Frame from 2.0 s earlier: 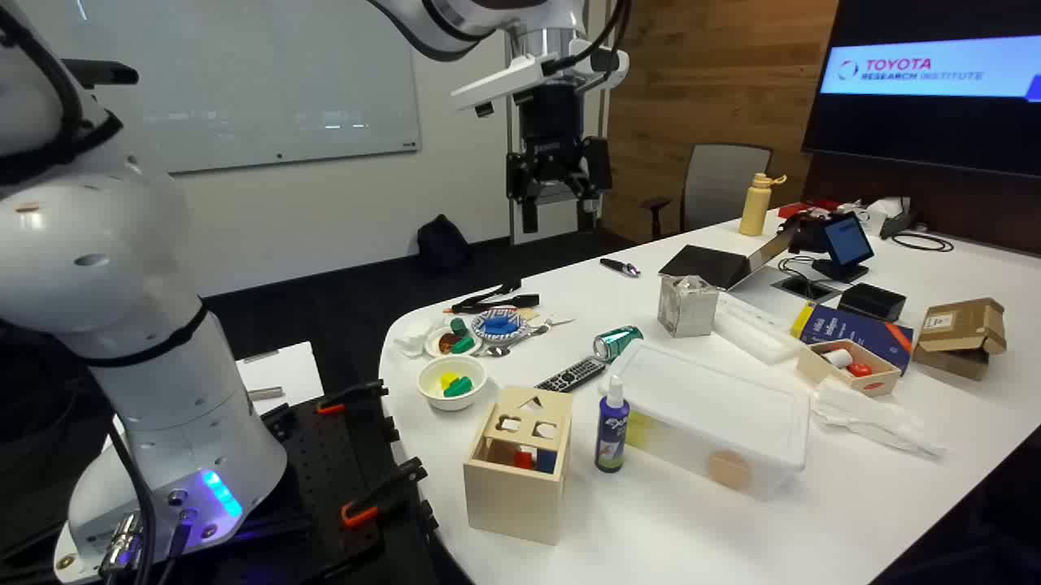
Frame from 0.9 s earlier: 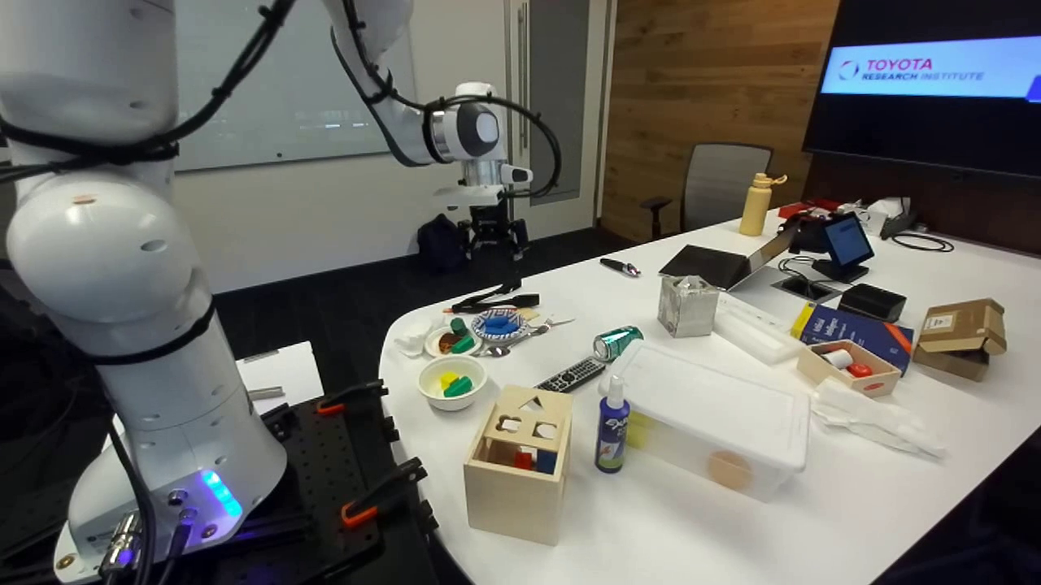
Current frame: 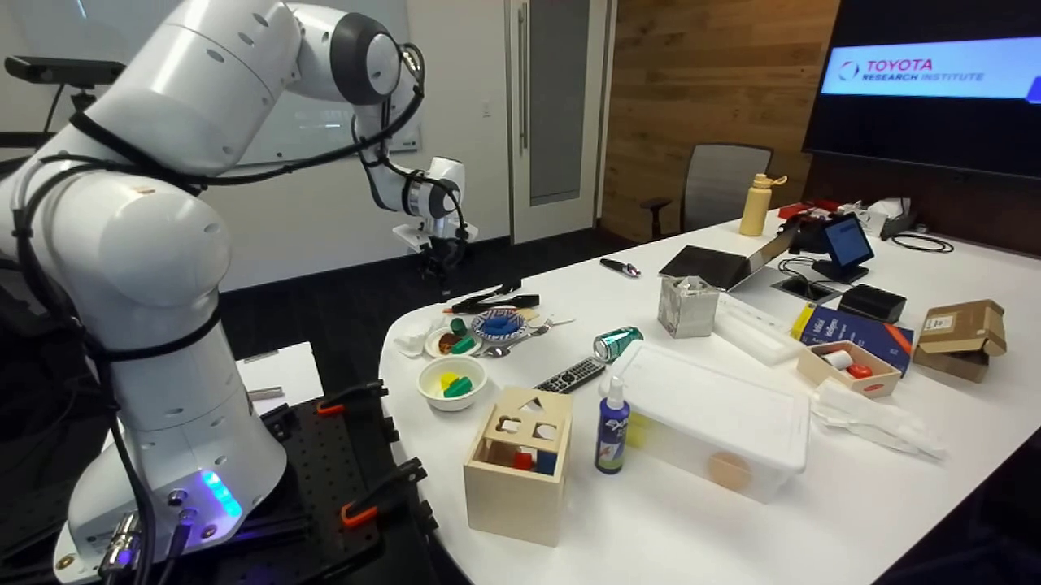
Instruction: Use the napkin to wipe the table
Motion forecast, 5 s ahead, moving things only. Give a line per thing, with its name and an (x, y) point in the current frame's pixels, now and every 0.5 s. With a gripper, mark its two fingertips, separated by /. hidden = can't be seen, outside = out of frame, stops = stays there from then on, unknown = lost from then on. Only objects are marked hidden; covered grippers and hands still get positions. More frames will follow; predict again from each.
white napkin: (415, 336) (415, 336) (415, 336) (415, 336) (413, 338) (427, 327) (449, 302) (501, 318) (543, 340) (545, 358) (538, 369)
gripper: (444, 301)/(428, 289) (428, 307)/(422, 295) (414, 330)/(411, 318) (405, 340)/(407, 335) (401, 341)/(401, 341) (414, 332)/(414, 332) (441, 297)/(441, 297) (529, 316)/(529, 316) (565, 348)/(564, 348) (534, 342)/(534, 342) (531, 372)/(531, 372)

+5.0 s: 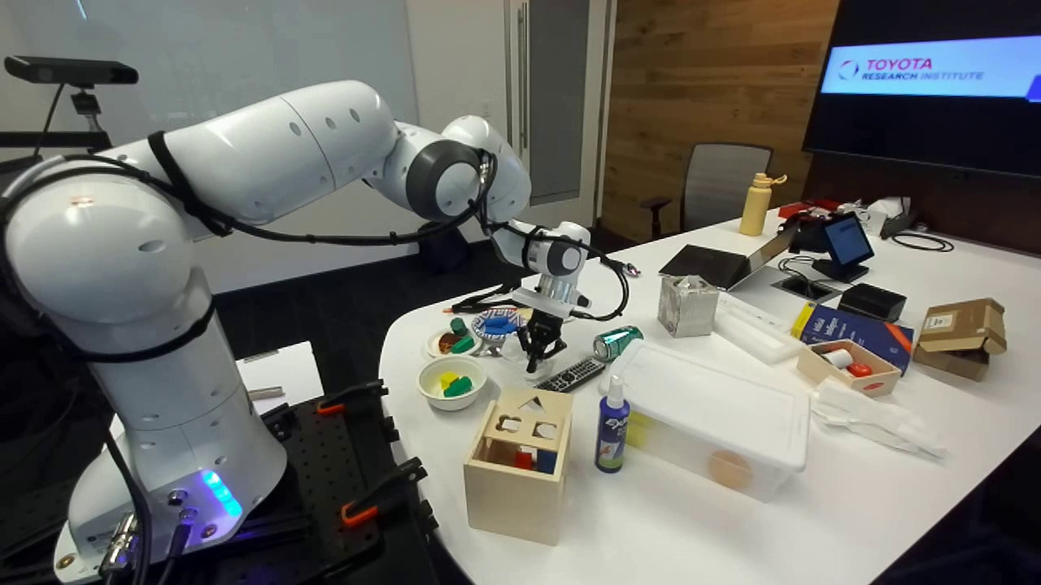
white napkin: (538, 369) (557, 355) (550, 353) (530, 355) (511, 366) (517, 372) (545, 367) (558, 362) (556, 361) (540, 367) (539, 370)
gripper: (531, 372)/(531, 372) (552, 354)/(552, 354) (554, 357)/(553, 357) (530, 352)/(529, 352) (497, 360)/(497, 359) (508, 373)/(508, 373) (537, 367)/(536, 367) (562, 359)/(562, 359) (558, 357)/(557, 357) (531, 364)/(530, 363) (527, 371)/(526, 371)

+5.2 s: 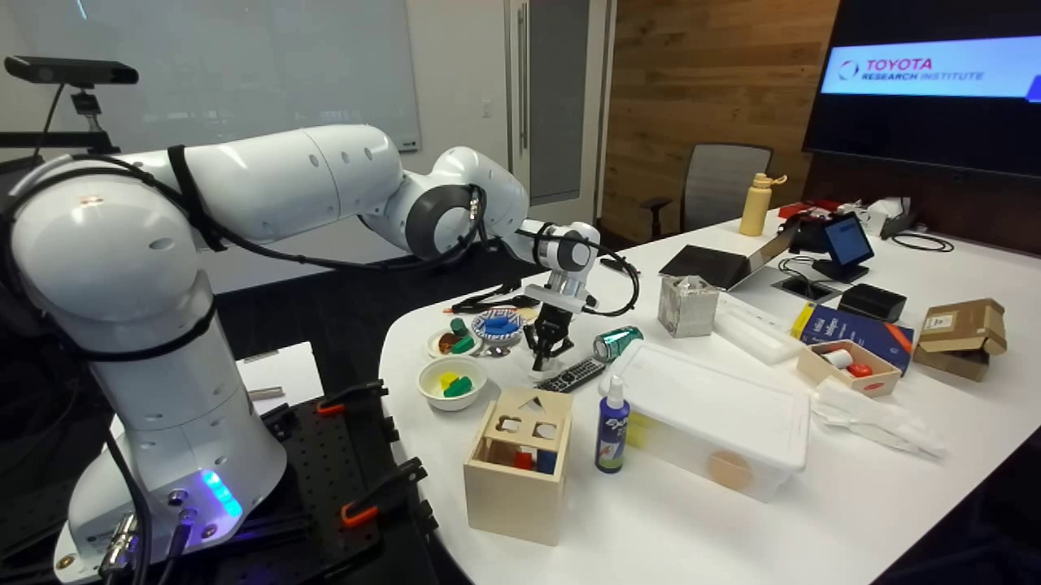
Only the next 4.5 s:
white napkin: (543, 370) (558, 364) (560, 357) (552, 364) (540, 367) (534, 356) (525, 327) (505, 310) (484, 308) (465, 307)
gripper: (536, 371)/(536, 371) (552, 364)/(551, 364) (553, 358)/(552, 358) (549, 365)/(548, 365) (529, 366)/(529, 365) (525, 357)/(524, 357) (523, 319)/(522, 319) (491, 297)/(491, 297) (471, 295)/(471, 295) (476, 302)/(461, 300)

